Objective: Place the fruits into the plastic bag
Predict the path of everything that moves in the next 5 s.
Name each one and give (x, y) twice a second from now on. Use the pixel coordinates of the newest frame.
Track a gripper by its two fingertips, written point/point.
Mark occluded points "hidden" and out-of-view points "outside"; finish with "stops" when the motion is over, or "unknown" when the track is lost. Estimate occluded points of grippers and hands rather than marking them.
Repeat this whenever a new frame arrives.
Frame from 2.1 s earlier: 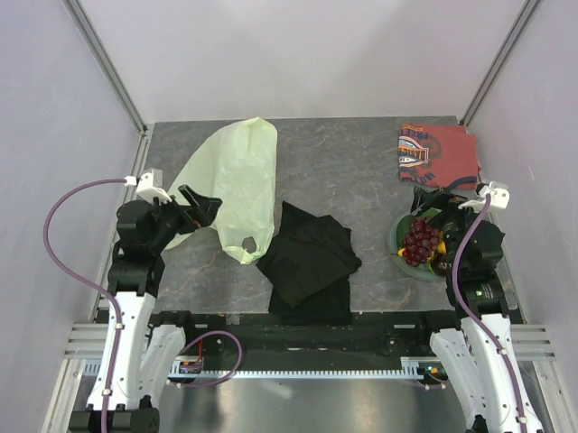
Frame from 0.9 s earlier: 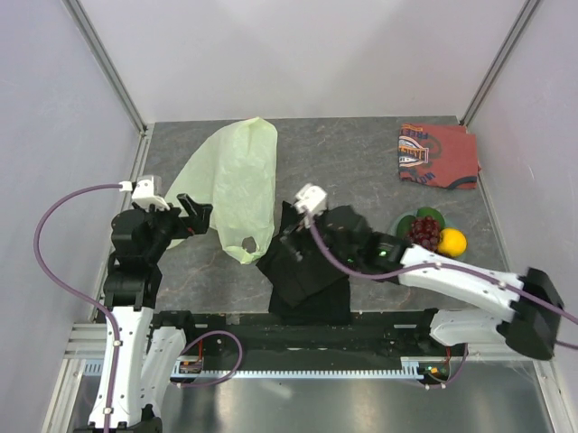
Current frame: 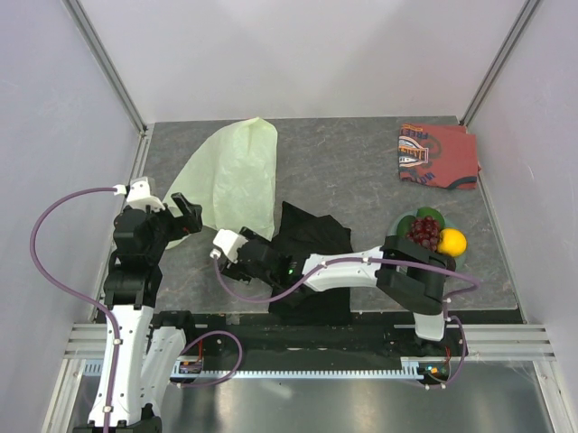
pale green plastic bag: (231, 185) (231, 184) (230, 167) (235, 144) (247, 144) (253, 150) (259, 155) (266, 162) (275, 167) (275, 169) (277, 177)
robot's left gripper: (167, 213)/(198, 205) (167, 213)/(198, 205) (165, 214)/(196, 205) (175, 208)/(205, 203) (203, 237)/(225, 228) (199, 227)/(220, 216) (231, 216)/(231, 215) (234, 168)/(234, 168) (251, 196)/(251, 196) stops
robot's right gripper: (235, 264)/(248, 240) (241, 256)/(244, 250) (245, 227)/(245, 227) (260, 163)/(260, 163) (270, 155)/(270, 155) (280, 152)/(280, 152) (289, 157)/(289, 157) (327, 144)/(327, 144) (329, 148)/(338, 147) (328, 157)/(358, 152) (402, 197)/(423, 201)

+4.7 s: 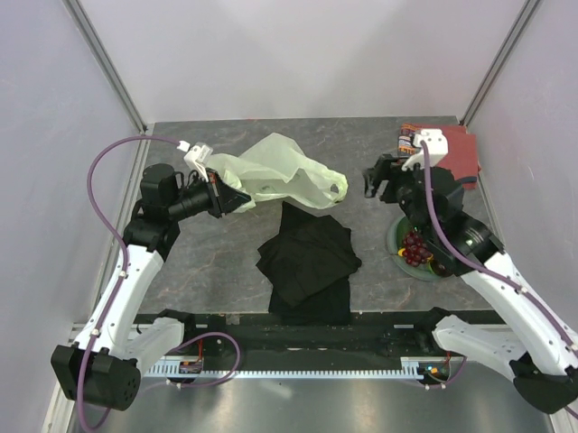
pale green plastic bag: (278, 175) (276, 180) (275, 181) (275, 181) (275, 181) (275, 181) (275, 181) (275, 182) (273, 183) (272, 185) (268, 188)
bunch of red grapes: (421, 241) (421, 241) (421, 241) (421, 241) (421, 241) (421, 241) (420, 223) (374, 211) (313, 214) (284, 247) (309, 197)
robot's left gripper: (250, 196)/(250, 196) (249, 196)/(249, 196) (249, 195)/(249, 195) (249, 195)/(249, 195) (249, 195)/(249, 195) (249, 195)/(249, 195) (249, 195)/(249, 195) (249, 196)/(249, 196) (250, 196)/(250, 196) (253, 198)/(253, 198) (257, 207)/(257, 207)
robot's right gripper: (365, 169)/(393, 168) (407, 215)/(422, 217) (411, 227)/(424, 227) (411, 226)/(423, 225) (414, 226)/(425, 225) (417, 226)/(422, 226) (429, 211)/(429, 211) (410, 177)/(410, 177) (318, 197)/(318, 197) (286, 227)/(286, 227) (310, 177)/(310, 177)

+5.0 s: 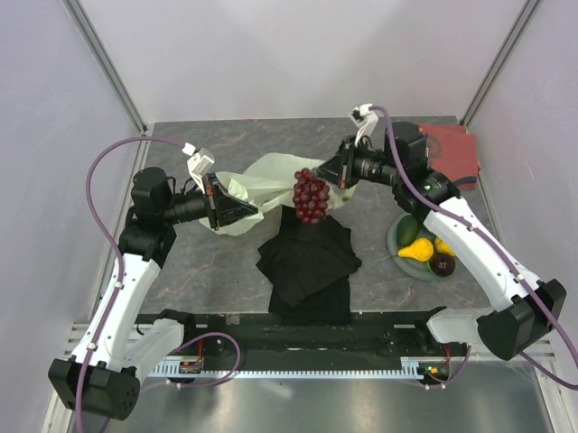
pale green plastic bag: (268, 189) (254, 195) (246, 205) (250, 209) (257, 213) (232, 232) (228, 228) (226, 223) (227, 228) (226, 236) (222, 239)
bunch of red grapes: (311, 195) (303, 170) (293, 157) (286, 185) (276, 207) (270, 217) (282, 202) (288, 211) (279, 221) (270, 239) (276, 244)
robot's left gripper: (257, 208)/(257, 208) (264, 223)/(264, 223) (267, 224)/(267, 224) (266, 216)/(266, 216) (262, 204)/(262, 204) (261, 218)/(261, 218) stops
robot's right gripper: (312, 173)/(312, 173) (307, 151)/(307, 151) (295, 134)/(295, 134) (286, 166)/(286, 166) (272, 185)/(272, 185) (265, 203)/(265, 203) (282, 191)/(282, 191) (293, 186)/(293, 186) (282, 201)/(282, 201) (265, 223)/(265, 223) (275, 224)/(275, 224)

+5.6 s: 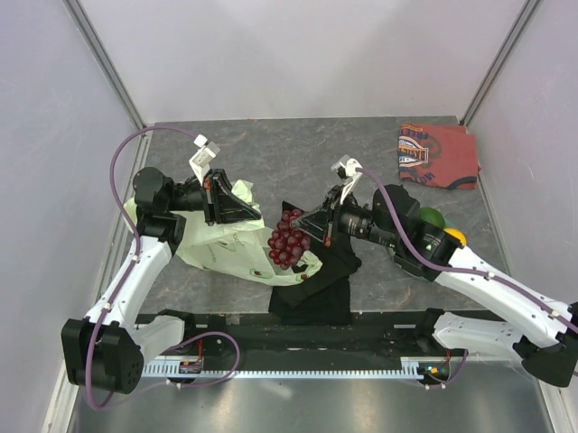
pale green plastic bag: (219, 238) (219, 238) (207, 227) (206, 219) (217, 248) (211, 261) (207, 264) (207, 264) (207, 264) (210, 256) (221, 230)
bunch of red grapes: (288, 240) (285, 262) (269, 268) (261, 237) (262, 218) hidden hidden hidden hidden hidden hidden
robot's left gripper: (261, 214)/(261, 214) (260, 214)/(260, 214) (261, 216)/(261, 216) (265, 231)/(265, 231) (271, 239)/(271, 239) (272, 237)/(272, 237) (271, 234)/(271, 234) (268, 231)/(268, 231) (267, 230)/(267, 230) (266, 230)/(266, 230) (264, 226)/(264, 226)
robot's right gripper: (294, 221)/(294, 221) (288, 247)/(288, 247) (268, 252)/(268, 252) (254, 211)/(254, 211) (252, 194)/(252, 194) (230, 232)/(230, 232) (223, 250)/(225, 250) (245, 235)/(257, 227) (295, 219)/(315, 215) (291, 221)/(305, 218) (283, 204)/(283, 204)

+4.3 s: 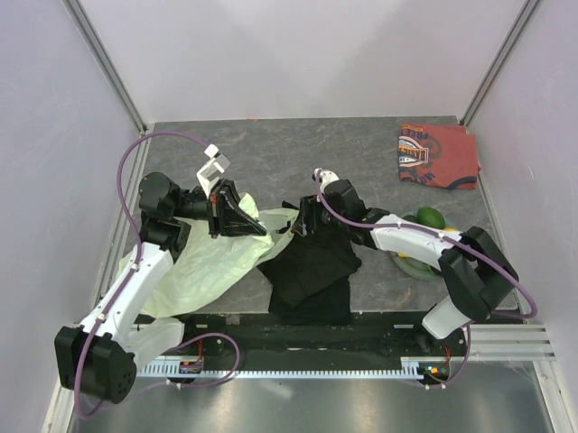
pale green plastic bag: (207, 264) (217, 238) (228, 212) (254, 179) (283, 166) (295, 167) stops
robot's left gripper: (266, 230)/(266, 230) (266, 230)/(266, 230) (247, 185)/(247, 185) (247, 172)/(247, 172) (248, 171)/(248, 171) (249, 175)/(249, 175) stops
robot's right gripper: (294, 226)/(311, 222) (284, 210)/(288, 209) (277, 144)/(277, 144) (297, 106)/(297, 106) (324, 60)/(324, 60) (316, 110)/(335, 106) (336, 124)/(359, 113) (271, 174)/(285, 166) (267, 147)/(280, 142) (270, 115)/(285, 113) (297, 119)/(317, 107)

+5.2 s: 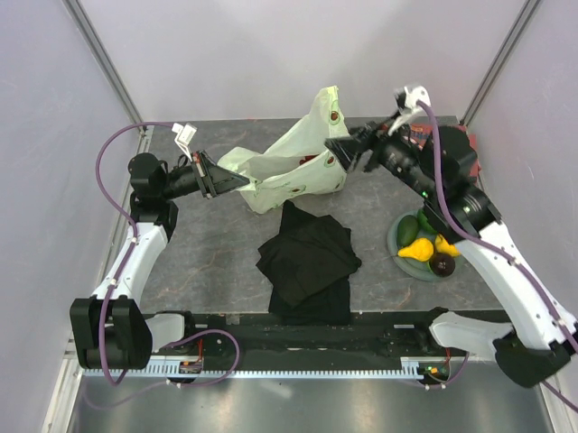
yellow pear: (417, 250) (417, 250) (417, 250) (417, 250) (416, 250) (417, 251) (415, 230) (385, 194) (332, 166) (292, 146) (292, 162)
robot's right gripper: (327, 139)/(350, 129) (391, 214)/(420, 219) (409, 230)/(436, 244) (413, 236)/(436, 250) (416, 239)/(432, 249) (419, 239)/(434, 249) (422, 220)/(437, 230) (390, 185)/(404, 189) (319, 156)/(336, 151) (291, 131)/(310, 126) (291, 150)/(308, 144)

